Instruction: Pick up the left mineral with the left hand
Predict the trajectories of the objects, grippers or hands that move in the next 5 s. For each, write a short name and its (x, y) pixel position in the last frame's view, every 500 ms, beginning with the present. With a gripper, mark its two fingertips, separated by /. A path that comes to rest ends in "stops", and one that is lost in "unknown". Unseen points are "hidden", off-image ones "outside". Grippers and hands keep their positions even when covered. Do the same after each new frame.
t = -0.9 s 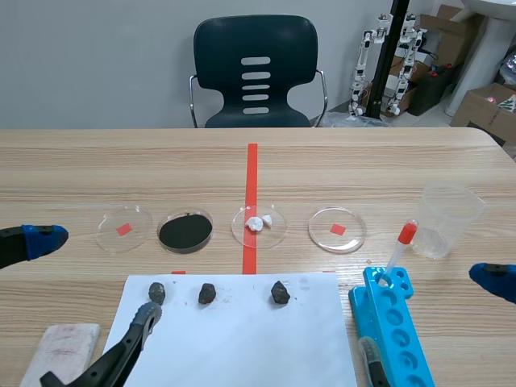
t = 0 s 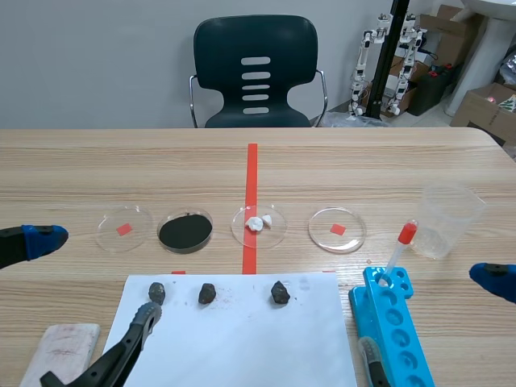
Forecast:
dark gray mineral: (156, 293) (156, 293) (156, 293) (156, 293) (156, 293) (156, 293) hidden hidden hidden hidden (129, 210)
robot's left gripper: (57, 238)/(141, 300) (82, 275)/(153, 304) (68, 260)/(145, 257) (101, 281)/(173, 273) (106, 287)/(176, 278) (100, 293)/(169, 287) (116, 295)/(150, 292) (127, 297)/(138, 297) (131, 266)/(142, 265) (95, 216)/(107, 215) (118, 202)/(130, 206)

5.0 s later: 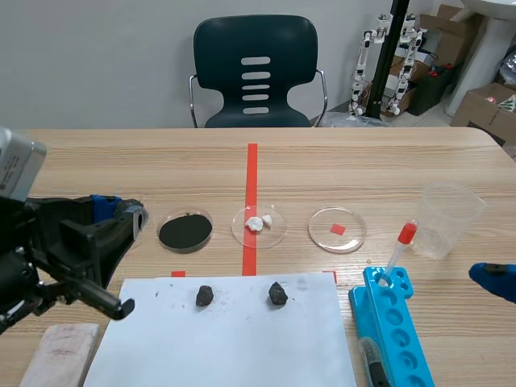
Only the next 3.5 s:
dark gray mineral: (129, 210) (141, 241) (141, 243) (141, 243) (141, 243) (142, 246) (141, 256) (141, 256)
robot's left gripper: (118, 202)/(130, 206) (132, 232)/(143, 240) (133, 234)/(144, 242) (133, 234)/(144, 242) (133, 234)/(144, 242) (133, 235)/(144, 243) (133, 247)/(143, 255) (133, 247)/(143, 255)

